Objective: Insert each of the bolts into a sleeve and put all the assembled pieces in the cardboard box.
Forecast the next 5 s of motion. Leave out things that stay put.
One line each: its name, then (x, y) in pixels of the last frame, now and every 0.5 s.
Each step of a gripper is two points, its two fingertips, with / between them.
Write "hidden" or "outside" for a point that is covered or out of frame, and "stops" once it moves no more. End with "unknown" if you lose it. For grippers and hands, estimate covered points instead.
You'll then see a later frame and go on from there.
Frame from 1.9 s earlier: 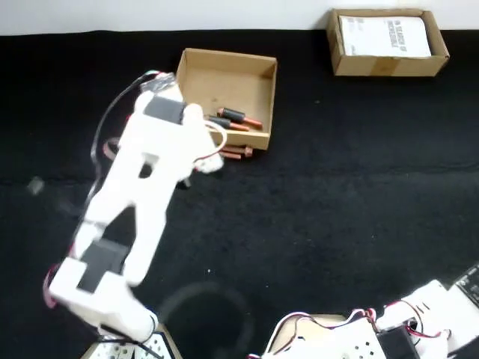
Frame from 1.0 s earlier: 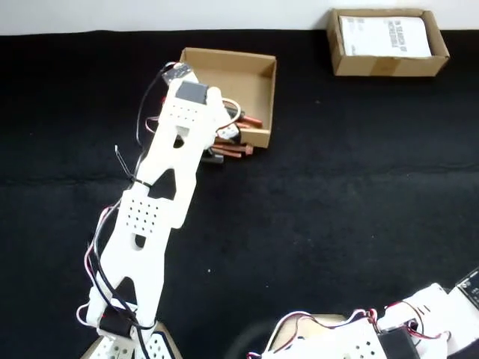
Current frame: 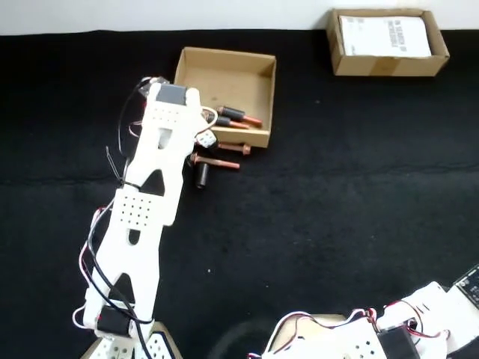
copper bolt: (215, 162) (216, 156) (218, 154) (218, 154) (218, 154) (218, 154) (218, 154) (216, 152) (214, 149) (212, 145) (234, 142)
black sleeve: hidden hidden hidden hidden hidden hidden hidden hidden hidden (394, 218) (363, 210)
left gripper: (178, 147)/(191, 163) (182, 144)/(192, 156) (193, 147)/(200, 157) (195, 141)/(203, 153) (194, 138)/(203, 151) (193, 143)/(200, 156) (191, 148)/(198, 162) (192, 146)/(200, 156) (195, 140)/(204, 144) (198, 133)/(209, 131) (223, 128)/(235, 127)
right gripper: (465, 290)/(475, 301) (465, 290)/(475, 301) (465, 290)/(475, 301) (463, 288)/(474, 298) (460, 284)/(472, 295) (457, 280)/(468, 291) (453, 276)/(465, 287) (437, 262)/(450, 271) (413, 242)/(428, 249) (389, 221)/(406, 227) (353, 210)/(372, 214)

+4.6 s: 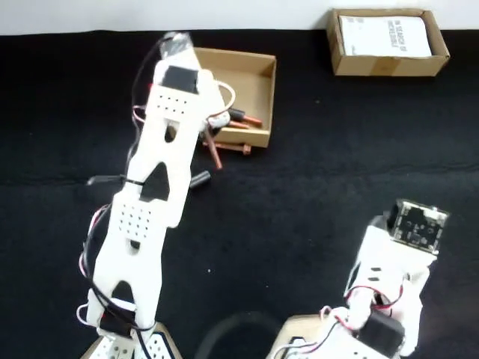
copper bolt: (211, 144) (240, 141) (269, 139) (289, 132) (298, 118) (311, 154) (308, 151) (305, 148) (302, 146) (301, 153) (300, 157)
black sleeve: (394, 218) (356, 208) (318, 197) (295, 191) (295, 191) (295, 191) (295, 191) (295, 191) (296, 191) (300, 191) (301, 191)
left gripper: (198, 132)/(210, 129) (229, 127)/(241, 126) (261, 122)/(273, 124) (282, 113)/(296, 117) (288, 98)/(305, 102) (305, 135)/(322, 141) (302, 132)/(318, 137) (299, 129)/(315, 134) (296, 127)/(312, 132) (294, 132)/(311, 137) (293, 136)/(310, 141)
right gripper: (385, 217)/(402, 222) (346, 208)/(364, 212) (306, 198)/(327, 201) (283, 193)/(305, 194) (283, 193)/(305, 194) (283, 193)/(305, 194) (283, 193)/(304, 194) (283, 193)/(304, 194) (284, 193)/(305, 194) (288, 192)/(309, 193) (290, 191)/(310, 193)

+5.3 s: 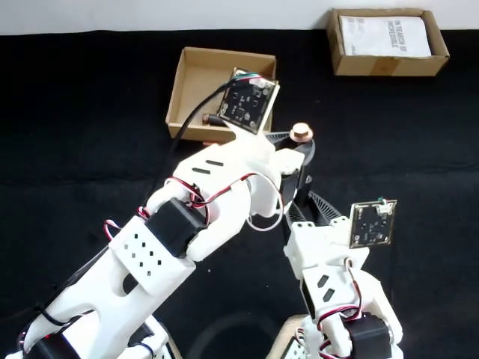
copper bolt: (299, 157) (303, 168) (301, 192) (317, 183) (336, 139) (323, 84) hidden hidden hidden (240, 103) (240, 103)
black sleeve: (301, 191) (301, 191) (301, 191) (317, 181) (336, 137) (322, 80) hidden hidden hidden (248, 100) (248, 100)
left gripper: (293, 136)/(309, 141) (298, 148)/(314, 153) (290, 176)/(315, 189) (251, 183)/(274, 199) (145, 150)/(155, 153) (108, 177)/(116, 177) (107, 182)/(115, 182) (107, 186)/(115, 186) stops
right gripper: (290, 191)/(310, 193) (289, 192)/(309, 192) (289, 192)/(310, 193) (305, 183)/(327, 184) (322, 140)/(347, 141) (303, 87)/(327, 85) (274, 98)/(289, 89) (244, 108)/(251, 93) (232, 113)/(246, 104) (219, 121)/(240, 117) (208, 145)/(229, 138)

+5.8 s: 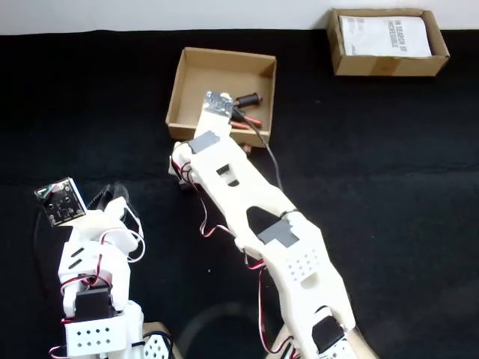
black sleeve: hidden hidden hidden (194, 200) hidden hidden hidden hidden hidden (457, 143) hidden
left gripper: (107, 186)/(118, 184) (109, 185)/(123, 180) (109, 185)/(123, 180) (109, 185)/(123, 180) (109, 185)/(123, 180) (109, 187)/(124, 182) (109, 187)/(124, 182) (109, 188)/(124, 182) (112, 201)/(129, 195) (117, 223)/(136, 219) (118, 237)/(139, 235)
right gripper: (189, 184)/(211, 174) (189, 189)/(210, 179) (192, 200)/(207, 186) (204, 193)/(210, 174) (197, 206)/(200, 186) (195, 207)/(197, 192) (220, 152)/(224, 137) (275, 94)/(288, 82) (376, 99)/(403, 97) (450, 188)/(475, 200) (477, 294)/(478, 316)

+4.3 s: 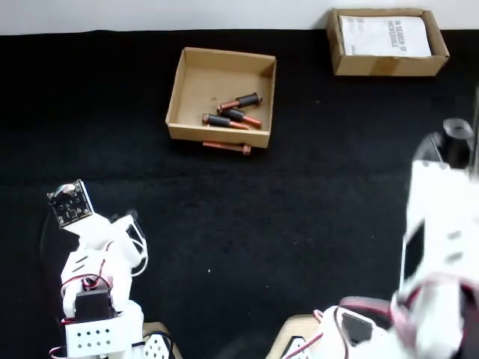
copper bolt: (228, 147) (228, 147) (228, 147) (228, 147) (228, 147) (228, 147) (227, 147) (227, 147) hidden (112, 51) (164, 96)
black sleeve: (457, 143) hidden hidden hidden hidden hidden hidden hidden (464, 248) (399, 219) (323, 197)
left gripper: (116, 216)/(134, 211) (118, 232)/(138, 229) (117, 229)/(140, 228) (151, 174)/(174, 181) (190, 151)/(204, 168) (217, 144)/(223, 165) (221, 142)/(224, 158) (222, 133)/(223, 144) (209, 110)/(212, 121) (142, 55)/(156, 60) (154, 63)/(173, 66)
right gripper: (437, 135)/(473, 142) (465, 248)/(477, 266) outside outside outside outside outside outside (454, 239)/(469, 253) (388, 210)/(407, 221) (312, 192)/(332, 196)

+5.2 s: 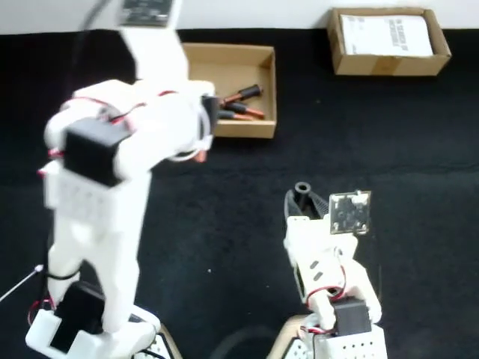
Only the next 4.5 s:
copper bolt: (198, 126) (266, 132) (289, 139) (291, 143) (293, 146) (287, 152) (285, 155) (284, 161) (279, 176) (276, 195)
black sleeve: (302, 196) (300, 193) (291, 191) (284, 191) (281, 191) (281, 191) (281, 191) (281, 191) (281, 191) (276, 196)
left gripper: (189, 90)/(207, 93) (261, 109)/(276, 113) (284, 119)/(299, 125) (287, 121)/(302, 127) (290, 123)/(305, 130) (284, 130)/(298, 137) (282, 134)/(297, 141) (281, 140)/(296, 147) (275, 156)/(290, 164) (265, 179)/(285, 192)
right gripper: (290, 192)/(311, 194) (289, 190)/(309, 191) (279, 189)/(299, 187) (271, 191)/(292, 187) (270, 191)/(290, 188) (270, 191)/(289, 187) (269, 191)/(288, 187) (270, 191)/(289, 187) (270, 191)/(289, 186) (265, 192)/(285, 188)

